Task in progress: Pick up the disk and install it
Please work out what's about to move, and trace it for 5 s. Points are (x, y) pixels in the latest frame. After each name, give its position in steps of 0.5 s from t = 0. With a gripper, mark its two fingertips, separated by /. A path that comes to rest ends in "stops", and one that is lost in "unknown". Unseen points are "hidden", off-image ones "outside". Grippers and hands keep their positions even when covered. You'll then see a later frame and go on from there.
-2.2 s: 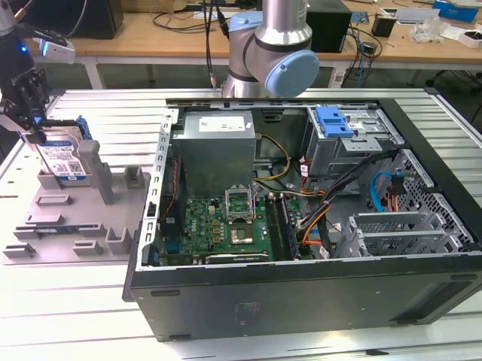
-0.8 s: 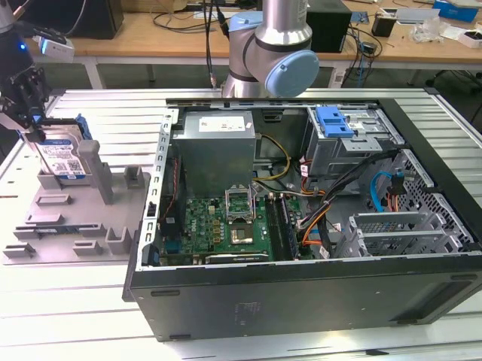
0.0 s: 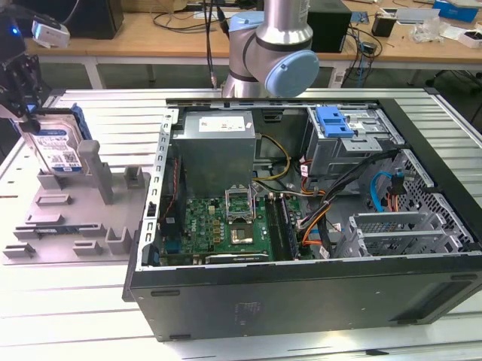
hard drive in blue caddy: (56, 144) (54, 138) (51, 132) (48, 127) (43, 117) (38, 106) (33, 96) (28, 84) (26, 76) (24, 69) (22, 63)
gripper: (38, 125)/(31, 134) (34, 117)/(27, 126) (30, 110)/(23, 120) (26, 103)/(18, 112) (20, 93)/(12, 102) (13, 80)/(5, 89) (7, 69)/outside (1, 58)/outside outside outside outside

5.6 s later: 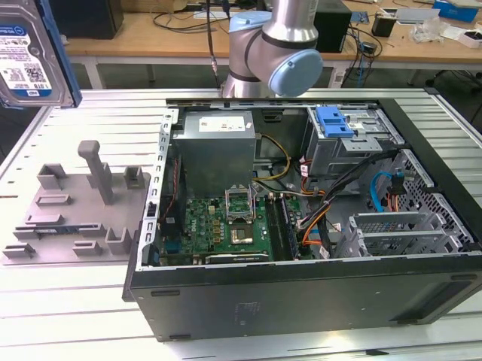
hard drive in blue caddy: (20, 55) (26, 59) (32, 64) (38, 69) (47, 74) (58, 79) (75, 85) (88, 90) (106, 95) (129, 100) (153, 105)
gripper: outside outside outside (3, 33)/outside (9, 38)/outside (19, 43)/(8, 54) (41, 50)/(30, 61) (59, 55)/(48, 67) (78, 60)/(69, 72) (101, 65)/(94, 78) (126, 70)/(120, 83)

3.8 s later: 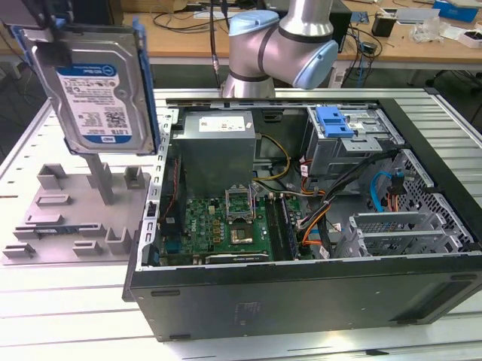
hard drive in blue caddy: (96, 92) (120, 98) (143, 103) (170, 108) (198, 111) (226, 115) (255, 119) (286, 122) (317, 126) (348, 129) (357, 130)
gripper: (70, 58)/(60, 70) (93, 64)/(85, 76) (116, 68)/(109, 81) (144, 73)/(139, 86) (174, 77)/(171, 91) (201, 80)/(200, 95) (223, 83)/(223, 98) (247, 86)/(249, 101) (279, 90)/(284, 105) (309, 93)/(315, 109) (340, 96)/(348, 112)

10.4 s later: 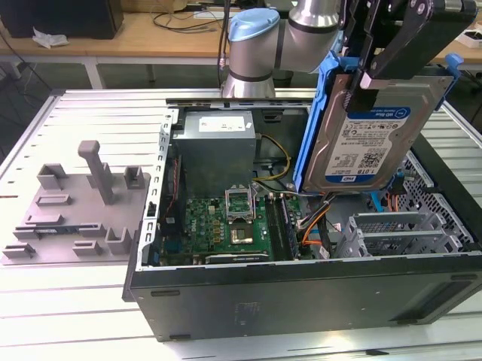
hard drive in blue caddy: (369, 129) (370, 130) (370, 130) (375, 131) (383, 132) (395, 133) (408, 135) (420, 136) (427, 138) (435, 140) (436, 140)
gripper: (341, 94)/(350, 112) (341, 95)/(350, 112) (342, 95)/(351, 112) (347, 96)/(356, 113) (355, 96)/(365, 113) (368, 97)/(378, 114) (384, 98)/(396, 115) (396, 100)/(408, 117) (406, 100)/(420, 118) (411, 102)/(424, 120) (413, 103)/(426, 121)

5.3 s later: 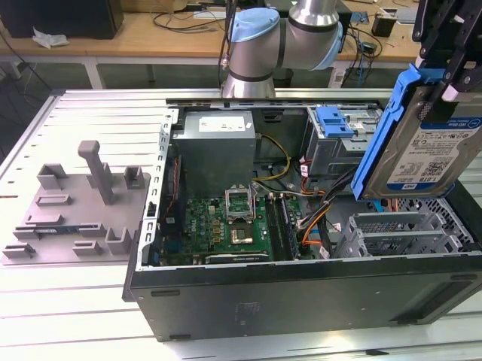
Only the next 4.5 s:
hard drive in blue caddy: (436, 140) (437, 141) (441, 143) (444, 144) (447, 146) (448, 147) stops
gripper: (413, 103)/(426, 121) (414, 105)/(427, 122) (417, 106)/(430, 123) (422, 107)/(434, 125) (426, 109)/(438, 127) (425, 111)/(438, 128) (425, 112)/(437, 130) stops

